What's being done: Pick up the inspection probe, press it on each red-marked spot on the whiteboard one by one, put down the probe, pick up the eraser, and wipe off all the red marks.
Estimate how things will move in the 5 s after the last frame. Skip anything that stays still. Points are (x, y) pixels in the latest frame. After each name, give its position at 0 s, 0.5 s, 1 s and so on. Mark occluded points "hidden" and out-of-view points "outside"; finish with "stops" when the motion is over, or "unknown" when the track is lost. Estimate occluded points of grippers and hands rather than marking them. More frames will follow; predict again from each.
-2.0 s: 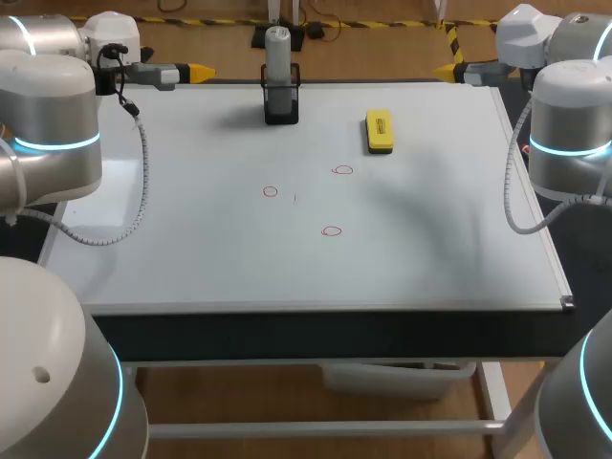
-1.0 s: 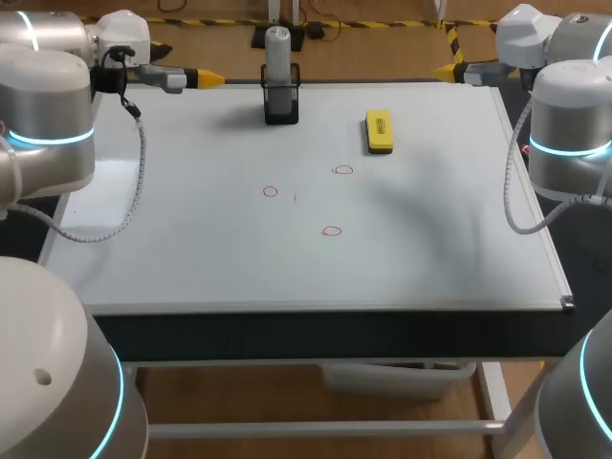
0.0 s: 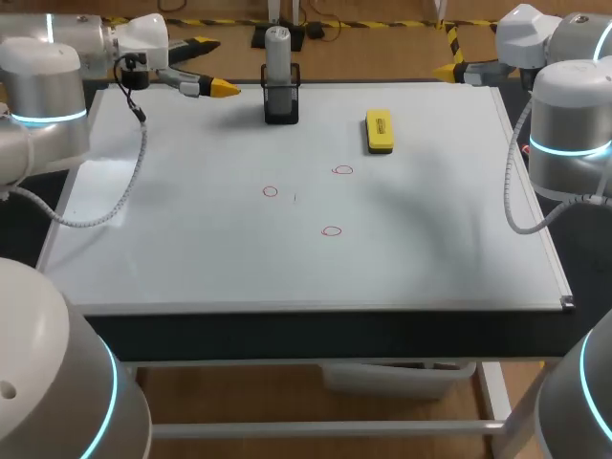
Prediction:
grey inspection probe: (278, 73) (278, 73) (278, 73) (278, 73) (278, 73) (278, 73) (278, 72) (279, 70) (281, 64) (281, 53) (279, 40)
robot's left gripper: (228, 64) (241, 66) (248, 56) (266, 44) (280, 45) (288, 49) (289, 49) (289, 49) (291, 42) (293, 28) (291, 17)

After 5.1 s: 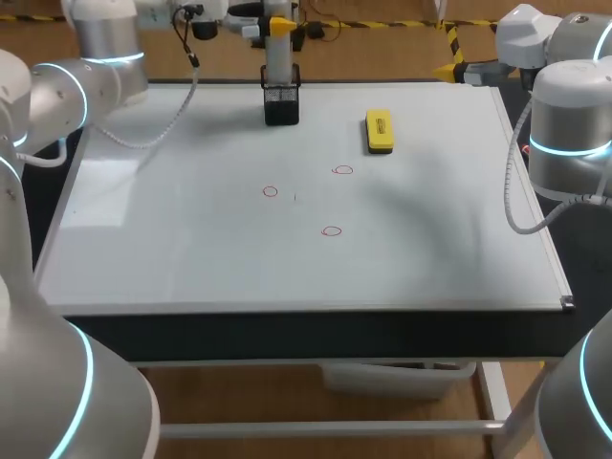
grey inspection probe: (278, 37) (264, 32) (250, 27) (221, 40) (193, 57) (184, 72) (181, 77) stops
robot's left gripper: (290, 13) (284, 3) outside (228, 10) (201, 33) (191, 50) stops
robot's right gripper: (463, 51) (463, 51) (463, 51) (463, 51) (463, 51) (463, 51) (463, 51) (459, 53) (444, 45) (419, 47) (405, 60)

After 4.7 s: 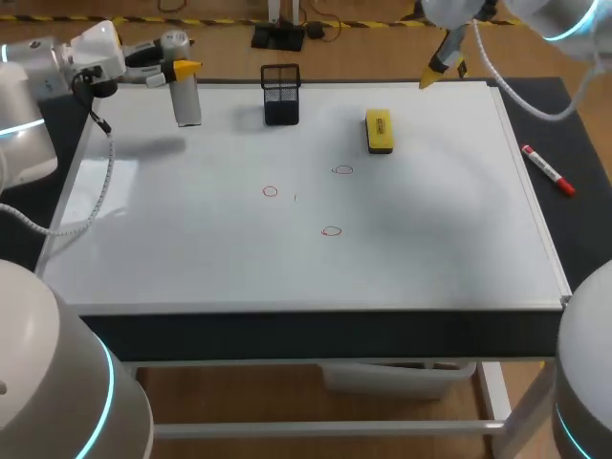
yellow whiteboard eraser: (380, 131) (380, 131) (380, 131) (380, 131) (380, 131) (380, 131) (380, 131) (380, 131) (382, 131) (392, 125) (431, 133)
robot's right gripper: (413, 54) (402, 62) (399, 60) (398, 72) (394, 89) (385, 108) (380, 120) (381, 128) (382, 131) (389, 123) (433, 130)

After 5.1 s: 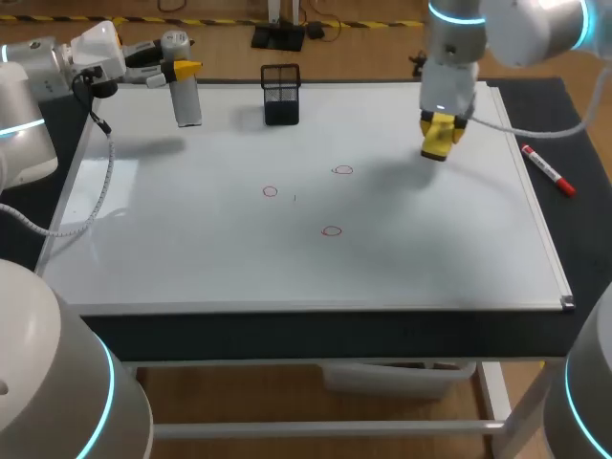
grey inspection probe: (182, 78) (182, 78) (182, 78) (186, 80) (211, 91) (243, 115) (257, 133) (262, 145) (266, 150) stops
yellow whiteboard eraser: (440, 136) (459, 150) (477, 164) (485, 170) stops
robot's left gripper: (189, 52) (189, 52) (189, 52) (189, 52) (221, 63) (256, 87) (268, 116) (272, 122) (276, 126) stops
robot's right gripper: (443, 135) (479, 162) (488, 169) stops

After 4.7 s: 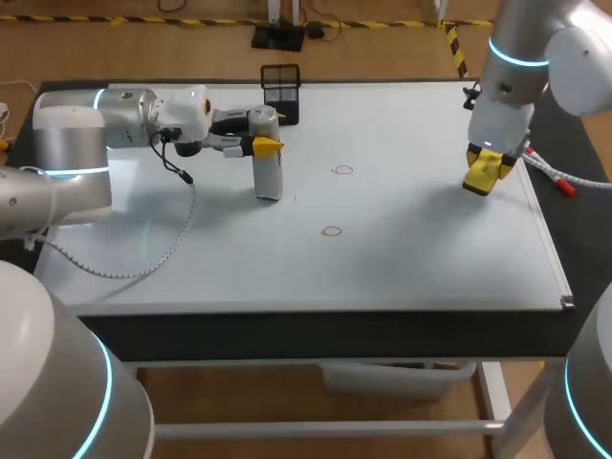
grey inspection probe: (266, 153) (267, 153) (267, 153) (268, 150) (248, 134) (215, 113) (188, 101) (164, 97) (156, 95) stops
yellow whiteboard eraser: (485, 170) (485, 170) (485, 170) (485, 170) (485, 170) (485, 170) (485, 170) (485, 170) (473, 170) (447, 171) (389, 176)
robot's left gripper: (276, 129) (277, 130) (278, 130) (279, 130) (270, 105) (231, 85) (188, 73) (167, 69) (162, 68) stops
robot's right gripper: (489, 169) (489, 169) (489, 169) (489, 169) (489, 169) (488, 169) (488, 169) (489, 169) (489, 169) (458, 167) (394, 174)

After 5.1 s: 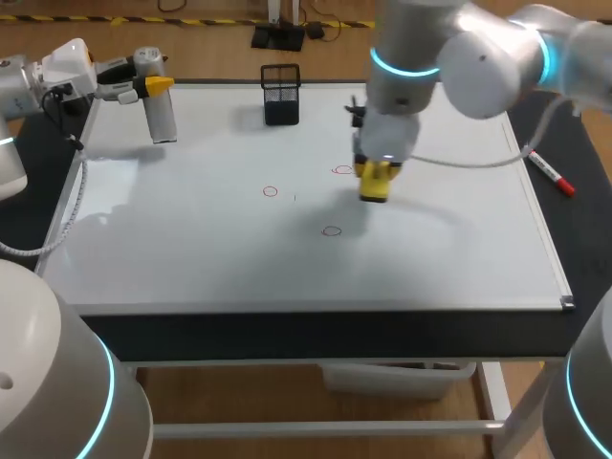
yellow whiteboard eraser: (376, 177) (329, 181) (282, 186) (246, 189) (254, 190) (265, 190) (280, 186) (290, 176) (321, 170) (383, 170) (445, 170)
robot's right gripper: (379, 174) (311, 171) (260, 176) (247, 187) (257, 188) (265, 188) (285, 187) (291, 186) (314, 159) (380, 156) (448, 168)

